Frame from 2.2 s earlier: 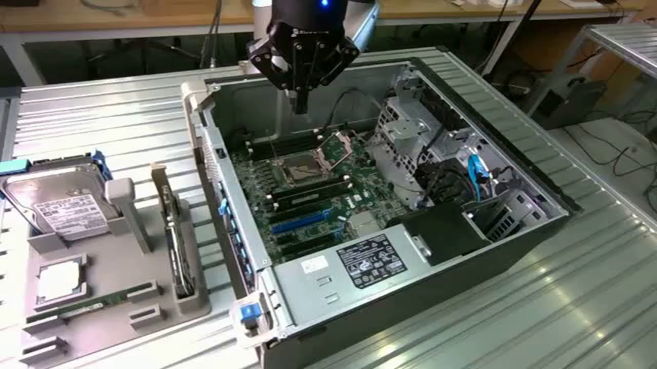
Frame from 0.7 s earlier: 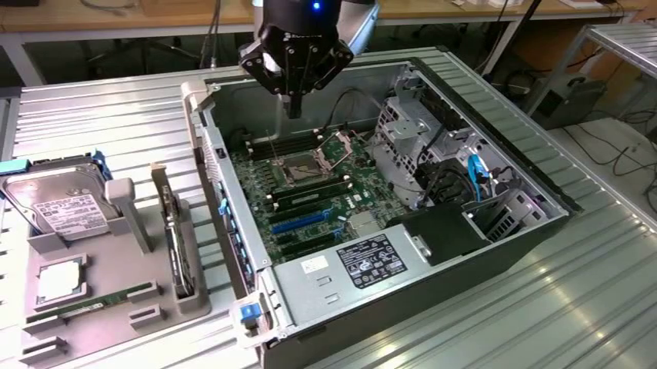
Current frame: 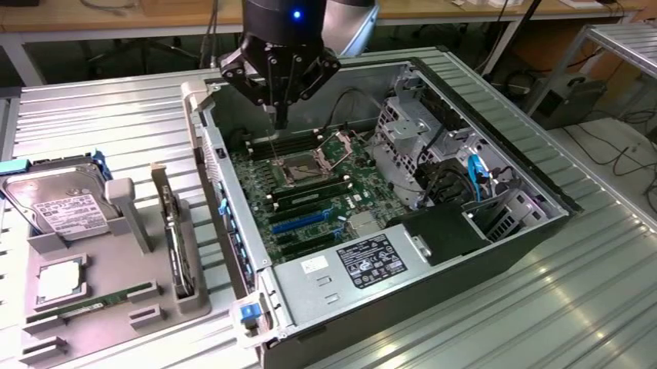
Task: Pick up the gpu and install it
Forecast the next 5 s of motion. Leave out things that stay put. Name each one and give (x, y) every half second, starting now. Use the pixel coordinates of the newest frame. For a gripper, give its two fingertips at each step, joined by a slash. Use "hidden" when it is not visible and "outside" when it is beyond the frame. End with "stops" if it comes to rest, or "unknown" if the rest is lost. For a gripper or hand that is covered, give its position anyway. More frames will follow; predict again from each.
gripper: (342, 120)/(341, 120) (328, 127)/(327, 127) (311, 135)/(310, 135) (292, 140)/(292, 140) (267, 148)/(266, 148) (248, 154)/(248, 154) (229, 162)/(229, 162) stops

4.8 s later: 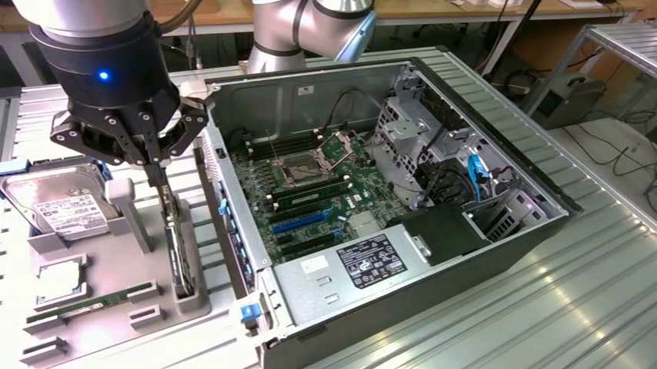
gripper: (229, 163)/(228, 163) (229, 164)/(228, 164) (227, 170)/(227, 170) (230, 175)/(218, 176) (236, 181)/(213, 183) (239, 209)/(219, 212) (240, 215)/(220, 217) (240, 216)/(220, 218) (242, 217)/(223, 220) (241, 219)/(222, 222) (242, 222)/(222, 225)

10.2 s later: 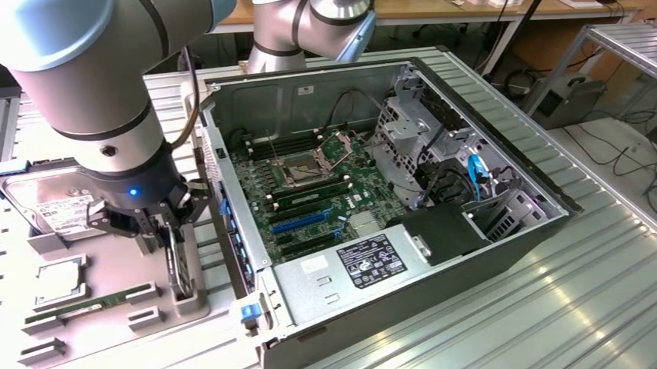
graphics card: (174, 239) (172, 234) (169, 227) (165, 217) (162, 205) (163, 192) (167, 178) (178, 159) (195, 148) (218, 143) (241, 139)
gripper: (237, 222)/(225, 224) (236, 219)/(225, 221) (236, 214)/(224, 216) (234, 203)/(222, 205) (234, 187)/(220, 190) (235, 174)/(221, 176) (240, 159)/(225, 161) (250, 141)/(235, 143) (264, 124)/(249, 126) (287, 111)/(273, 113) (307, 109)/(292, 111)

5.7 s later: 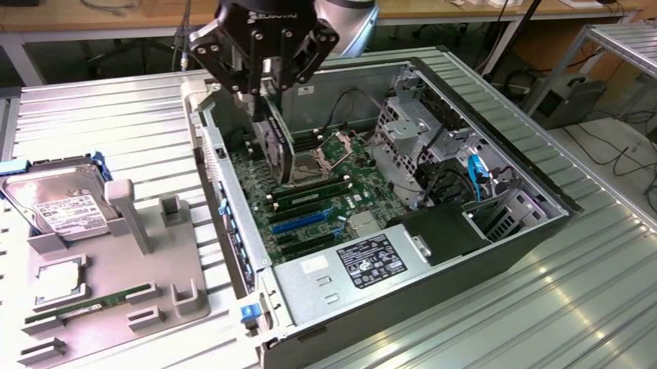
graphics card: (273, 132) (297, 133) (315, 134) (330, 134) (342, 134) (344, 134) stops
gripper: (334, 108)/(321, 109) (351, 111)/(338, 112) (369, 115)/(357, 117) (385, 119)/(373, 121) (398, 122)/(387, 123) (408, 125)/(397, 126) stops

